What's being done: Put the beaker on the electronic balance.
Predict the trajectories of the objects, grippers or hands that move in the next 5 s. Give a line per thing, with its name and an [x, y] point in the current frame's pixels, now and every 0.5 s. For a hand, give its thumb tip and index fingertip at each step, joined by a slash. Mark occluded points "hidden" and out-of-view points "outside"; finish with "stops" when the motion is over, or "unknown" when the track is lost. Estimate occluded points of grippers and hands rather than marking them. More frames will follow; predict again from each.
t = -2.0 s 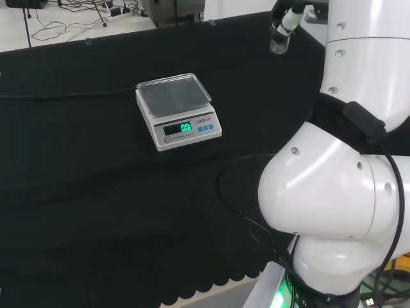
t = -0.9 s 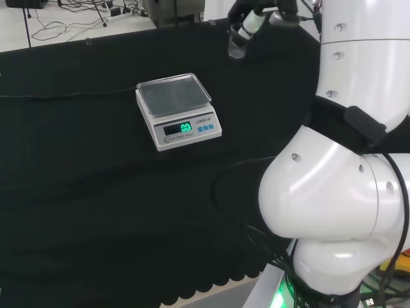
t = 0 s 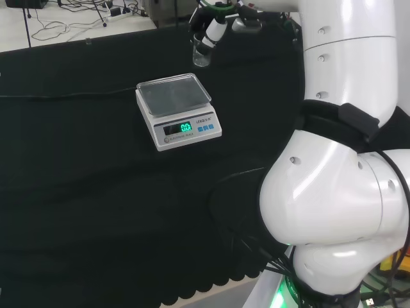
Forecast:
clear glass beaker: [202, 51] [195, 59] [192, 89] [176, 71] [167, 52] [171, 50] [174, 55] [176, 62] [178, 69] [177, 75] [178, 79]
black and white robot hand: [201, 51]/[194, 35] [193, 62]/[188, 43] [189, 96]/[183, 75] [174, 79]/[168, 58] [166, 60]/[160, 41] [169, 58]/[164, 39] [172, 62]/[167, 42] [173, 69]/[168, 49] [175, 75]/[170, 56] [175, 80]/[169, 62] [176, 84]/[171, 65]

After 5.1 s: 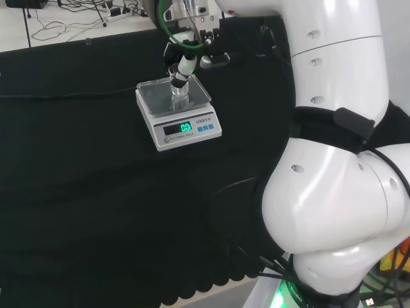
black and white robot hand: [177, 84]/[171, 66] [176, 83]/[170, 66] [176, 82]/[169, 66] [176, 81]/[170, 66] [176, 81]/[171, 66] [177, 85]/[169, 68] [176, 86]/[163, 67] [174, 84]/[157, 62] [176, 85]/[159, 65] [181, 71]/[163, 50] [202, 68]/[186, 46]

